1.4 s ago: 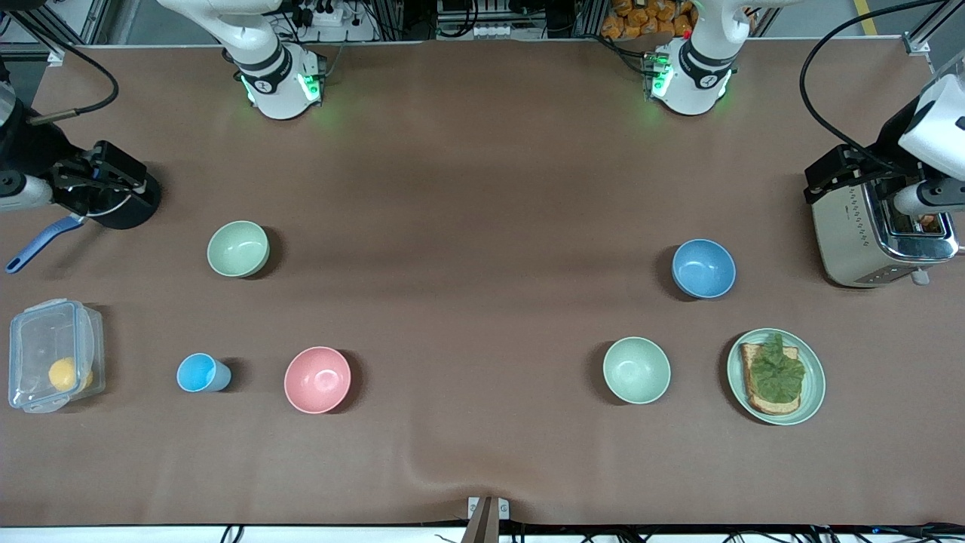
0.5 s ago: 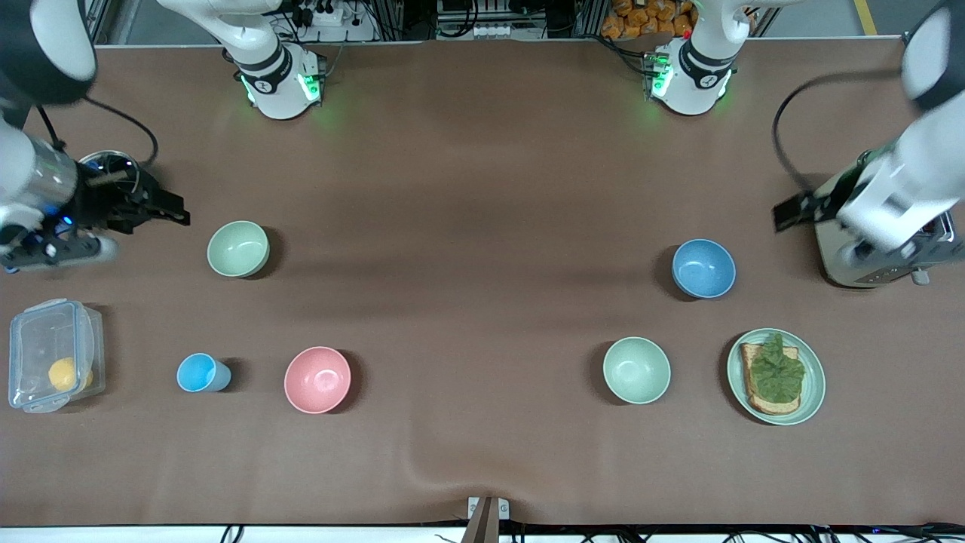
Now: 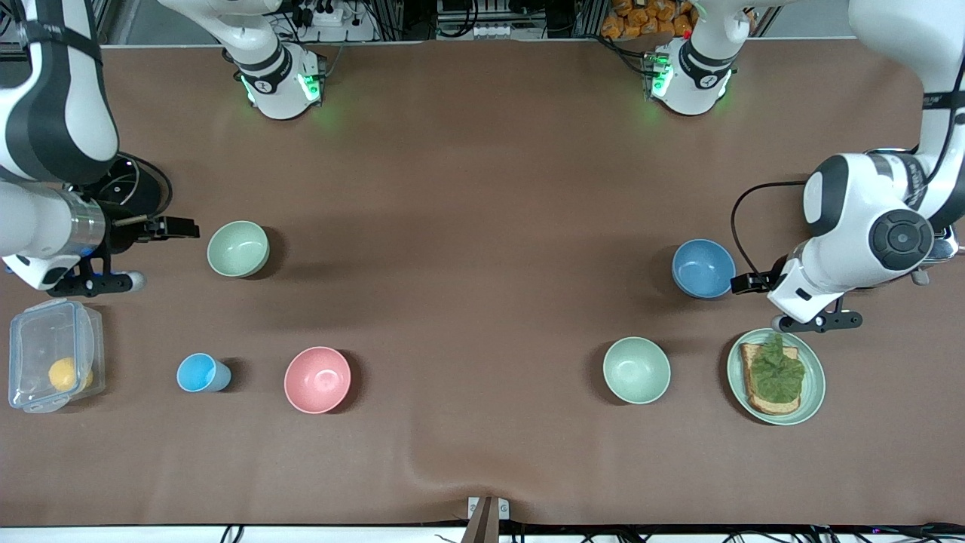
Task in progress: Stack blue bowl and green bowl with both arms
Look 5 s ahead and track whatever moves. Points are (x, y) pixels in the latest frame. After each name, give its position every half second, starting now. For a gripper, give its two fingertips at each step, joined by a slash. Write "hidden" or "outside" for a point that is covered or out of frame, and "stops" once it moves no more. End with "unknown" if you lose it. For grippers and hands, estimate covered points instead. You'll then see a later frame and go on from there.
green bowl: (238, 249) (238, 249) (238, 249) (239, 250) (239, 252) (240, 255) (246, 254) (282, 255) (348, 251) (417, 246) (476, 242)
blue bowl: (703, 268) (703, 268) (703, 268) (695, 270) (682, 273) (669, 276) (612, 268) (586, 271) (610, 273) (637, 274) (652, 273)
robot's left gripper: (739, 291)/(785, 287) (728, 279)/(770, 275) (723, 274)/(759, 271) (723, 270)/(742, 268) (726, 270)/(729, 270) (698, 274)/(700, 274) (640, 265)/(642, 265) (614, 268)/(616, 267) (627, 270)/(630, 269) (671, 268)/(673, 268) (681, 270)/(683, 270)
robot's right gripper: (149, 237)/(196, 232) (167, 255)/(210, 252) (172, 265)/(211, 258) (183, 271)/(216, 265) (198, 267)/(221, 262) (215, 264)/(217, 263) (222, 257)/(224, 257) (258, 253)/(260, 253) (330, 243)/(332, 243) (409, 237)/(410, 238) (458, 230)/(459, 231)

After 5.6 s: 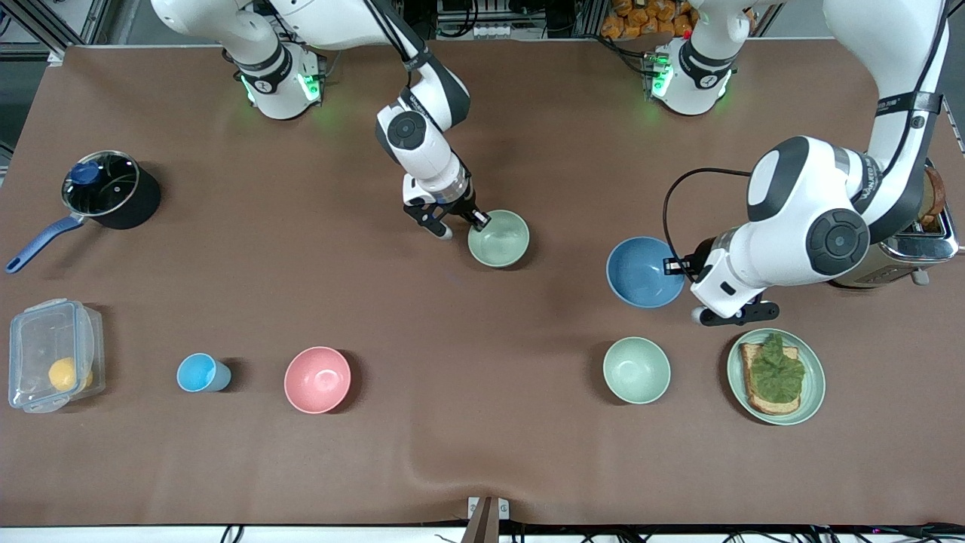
blue bowl: (645, 271) (632, 268) (617, 267) (598, 264) (573, 255) (558, 248) (548, 245) (530, 235) (516, 230) (510, 231) (506, 233)
robot's left gripper: (674, 269)/(676, 269) (659, 266)/(662, 266) (643, 263)/(645, 263) (627, 259)/(629, 258) (603, 250)/(605, 249) (585, 240)/(587, 240) (577, 240)/(579, 239) (556, 232)/(558, 232) (542, 226)/(544, 226) (535, 227)/(537, 227) (531, 230)/(533, 230)
robot's right gripper: (479, 228)/(481, 229) (484, 226)/(485, 227) (480, 225)/(493, 236) (473, 223)/(494, 248) (459, 227)/(473, 260) (453, 237)/(460, 273) (460, 239)/(463, 275) (468, 236)/(471, 272) stops

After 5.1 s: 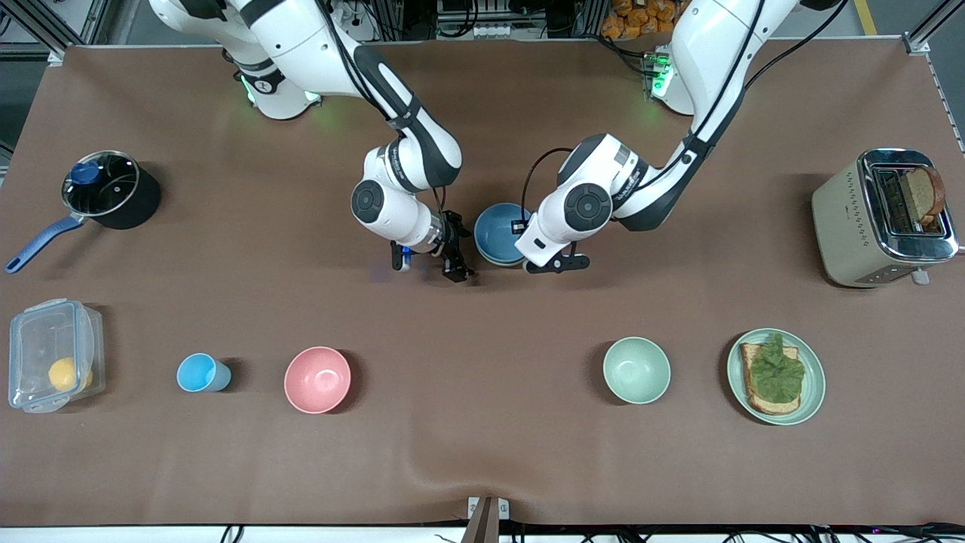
robot's left gripper: (530, 230)/(532, 230) (526, 229)/(532, 229) (511, 237)/(544, 234) (586, 249)/(633, 238) (686, 252)/(738, 235) (780, 221)/(844, 211) (778, 213)/(840, 203) (801, 210)/(861, 199) (812, 211)/(871, 199) stops
robot's right gripper: (468, 237)/(471, 272) (468, 237)/(471, 272) (468, 237)/(472, 272) (450, 232)/(459, 267) (365, 222)/(382, 257) (280, 214)/(307, 248) (233, 220)/(265, 253) (143, 237)/(183, 266) (81, 239)/(134, 251) (64, 226)/(123, 234) (70, 209)/(130, 215)

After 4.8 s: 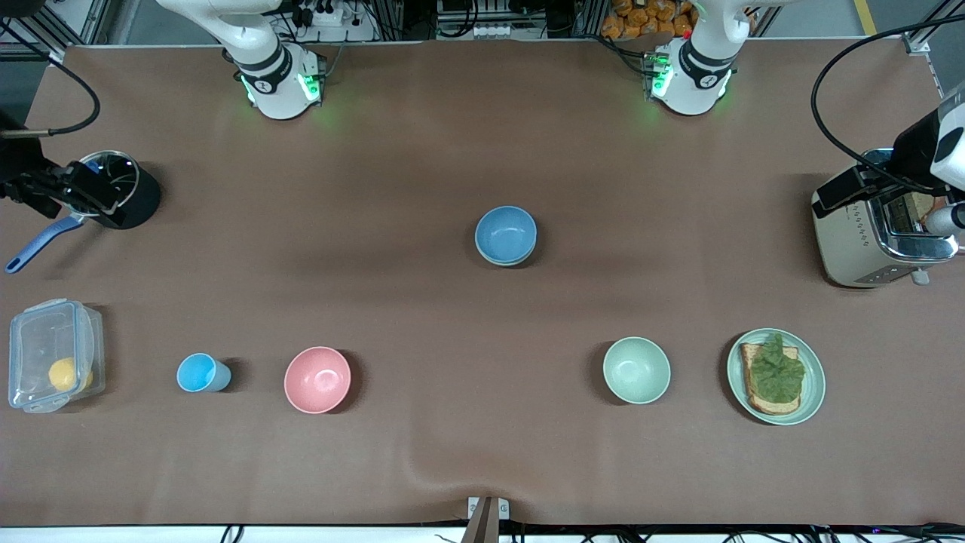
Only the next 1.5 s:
robot's left gripper: (818, 213)/(876, 200) (816, 213)/(875, 200) (799, 204)/(860, 193) (803, 198)/(864, 188)
robot's right gripper: (61, 215)/(121, 222) (77, 206)/(136, 212) stops

